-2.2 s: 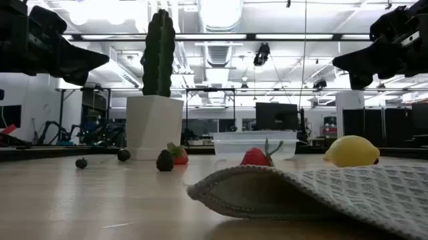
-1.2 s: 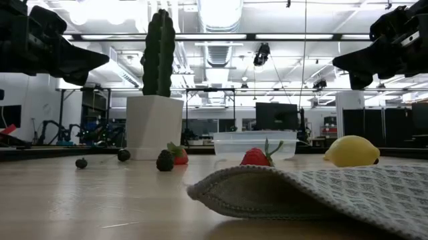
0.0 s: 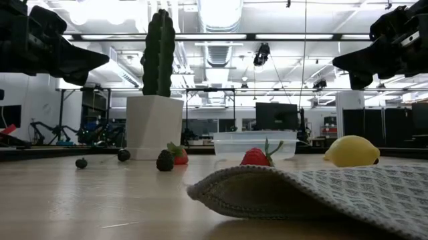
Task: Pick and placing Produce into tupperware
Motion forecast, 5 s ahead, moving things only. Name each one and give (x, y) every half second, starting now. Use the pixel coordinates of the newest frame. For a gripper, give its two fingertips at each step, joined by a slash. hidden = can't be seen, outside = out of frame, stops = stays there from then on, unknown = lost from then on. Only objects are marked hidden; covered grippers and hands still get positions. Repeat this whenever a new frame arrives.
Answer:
robot's left gripper: (108, 70)/(108, 70) (108, 70)/(108, 70) (108, 68)/(108, 68) (109, 69)/(109, 69) (110, 62)/(110, 62) (117, 28)/(116, 26) (134, 31)/(131, 27) (134, 30)/(131, 25) (134, 30)/(131, 26) (134, 26)/(131, 23) (134, 26)/(131, 23)
robot's right gripper: (333, 64)/(333, 64) (333, 64)/(333, 64) (333, 63)/(333, 63) (332, 62)/(332, 62) (330, 64)/(330, 64) (330, 37)/(327, 40) (318, 65)/(317, 69) (316, 95)/(317, 95) (331, 123)/(333, 123) (339, 148)/(342, 146) (343, 161)/(345, 157)

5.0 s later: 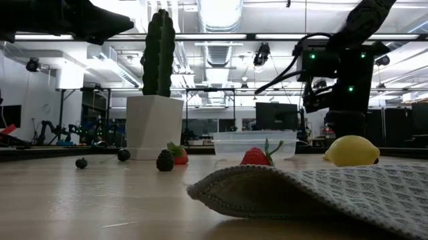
yellow fruit wedge: (338, 157) (338, 157) (337, 156) (321, 135) (292, 109) (267, 121) (263, 140) hidden hidden hidden hidden
robot's right gripper: (343, 161)/(345, 157) (344, 160)/(345, 157) (346, 159)/(346, 159) (333, 141)/(333, 141) (290, 105)/(290, 105) (262, 127)/(262, 126) (259, 142)/(259, 141) (256, 141)/(256, 141) (261, 133)/(262, 133) (300, 73)/(300, 75) (356, 86)/(355, 89)

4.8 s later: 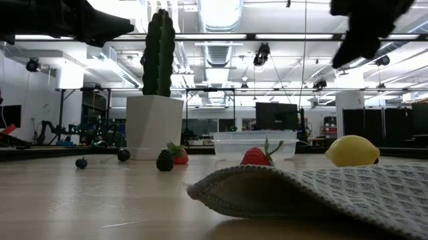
robot's left gripper: (134, 29)/(131, 26) (136, 31)/(132, 28) (140, 36)/(137, 33) stops
robot's right gripper: (335, 65)/(334, 68) (370, 106)/(369, 108) (392, 144)/(387, 142) (379, 151)/(376, 148) (374, 158)/(373, 155) (373, 163)/(373, 159) (370, 165)/(370, 161) (374, 167)/(373, 163) (375, 166)/(375, 165) (374, 165)/(374, 164) (370, 161)/(370, 160)

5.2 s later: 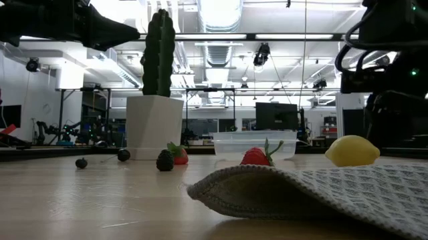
small dark berry: hidden (314, 116) (282, 105) (273, 124) (272, 141) hidden hidden hidden hidden hidden hidden
robot's right gripper: (365, 155)/(365, 155) (323, 122)/(323, 122) (278, 102)/(278, 102) (271, 131)/(272, 131) (270, 141)/(271, 140) (270, 140)/(271, 139) (263, 85)/(263, 87) outside/(331, 1) (376, 27)/(360, 34) (349, 66)/(353, 67) (347, 86)/(369, 90)

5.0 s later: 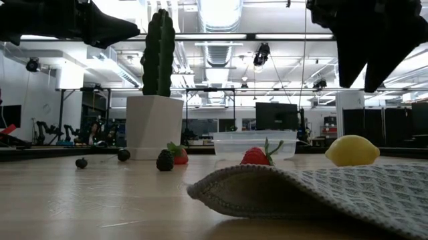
yellow lemon: (352, 151) (352, 151) (352, 151) (352, 151) (352, 151) (352, 151) (356, 150) (348, 140) (317, 119) (286, 99) (272, 107)
robot's right gripper: (347, 86)/(369, 90) (341, 116)/(372, 116) (333, 147)/(364, 140) (336, 166)/(364, 155) (337, 169)/(361, 159) (344, 168)/(360, 161) (349, 170)/(364, 162) (349, 163)/(364, 156) (310, 121)/(325, 119) (279, 108)/(290, 106) (261, 114)/(270, 111)

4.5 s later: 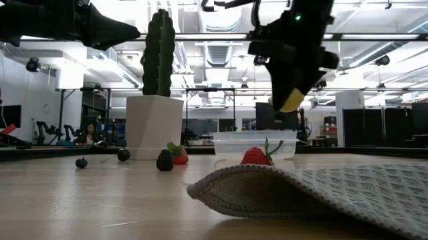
yellow lemon: (286, 99) (272, 107) (257, 115) (250, 125) (252, 134) (253, 139) (254, 143) (248, 145) (240, 146) (231, 148) (231, 148)
robot's right gripper: (279, 108)/(290, 106) (261, 114)/(270, 111) (243, 116)/(250, 115) (245, 131)/(252, 130) (245, 141)/(251, 141) (246, 146)/(252, 147) (246, 146)/(253, 147) (243, 145)/(252, 146) (239, 95)/(246, 101) outside (325, 21)/(306, 38)

